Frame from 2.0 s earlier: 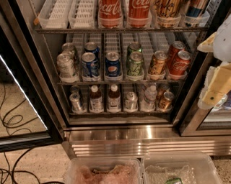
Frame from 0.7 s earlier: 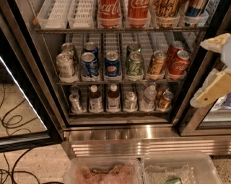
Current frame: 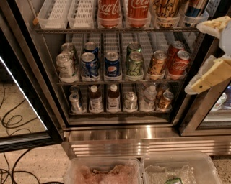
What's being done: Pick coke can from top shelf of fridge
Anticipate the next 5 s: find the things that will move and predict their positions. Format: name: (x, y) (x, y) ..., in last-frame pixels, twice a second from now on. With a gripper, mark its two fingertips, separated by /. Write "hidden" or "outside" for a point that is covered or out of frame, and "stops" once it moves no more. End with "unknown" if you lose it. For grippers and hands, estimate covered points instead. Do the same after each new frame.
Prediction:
robot gripper: (187, 91)/(198, 27) (171, 94)/(191, 32) (152, 93)/(181, 33) (141, 89)/(176, 32) (139, 93)/(177, 43) (150, 88)/(197, 53) (152, 86)/(201, 55) (137, 79)/(184, 46) (122, 72)/(167, 38) (118, 74)/(163, 36) (111, 74)/(156, 35)

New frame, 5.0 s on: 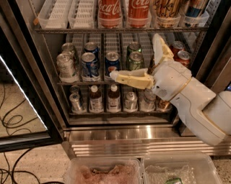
robot gripper: (111, 74)/(156, 35) (102, 76)/(154, 39) (95, 72)/(152, 37) (91, 72)/(147, 35) (89, 68)/(144, 31) (92, 55)/(144, 22) (95, 50)/(139, 23) (93, 48)/(137, 21) (89, 46)/(132, 17) (87, 43)/(130, 14) (89, 40)/(133, 14)

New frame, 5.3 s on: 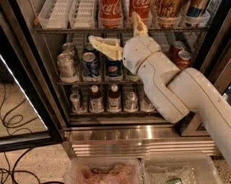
robot gripper: (90, 38)/(135, 13) (84, 31)/(127, 6) (83, 28)/(124, 3) (85, 25)/(126, 2) (89, 16)/(128, 0) (90, 14)/(126, 0) (92, 12)/(123, 0) (94, 10)/(122, 0) (94, 9)/(121, 0) (93, 10)/(120, 0) (90, 13)/(124, 0)

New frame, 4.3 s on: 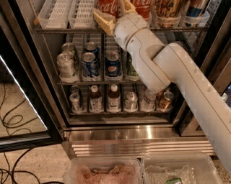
red coke can: (108, 11) (109, 12) (110, 12) (109, 12) (108, 11) (108, 11) (108, 10) (107, 8) (108, 6) (109, 3) (110, 1)
robot gripper: (93, 9)/(119, 0) (91, 12)/(123, 0) (88, 15)/(126, 0) (90, 13)/(123, 0) (91, 10)/(120, 0) (88, 9)/(122, 0) (89, 7)/(121, 0) (92, 4)/(119, 0) (94, 2)/(119, 0) (96, 1)/(120, 0) (97, 0)/(121, 0)

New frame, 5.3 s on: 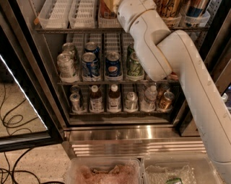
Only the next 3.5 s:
red coke can: hidden hidden (118, 18) (110, 45) (133, 71) (170, 96) (178, 105) (165, 111)
robot gripper: (100, 0)/(125, 0) (104, 4)/(131, 0) (102, 14)/(133, 0) (95, 52)/(120, 26) (117, 80)/(142, 51) (152, 103)/(181, 76) (161, 112)/(189, 86) (149, 123)/(173, 92)

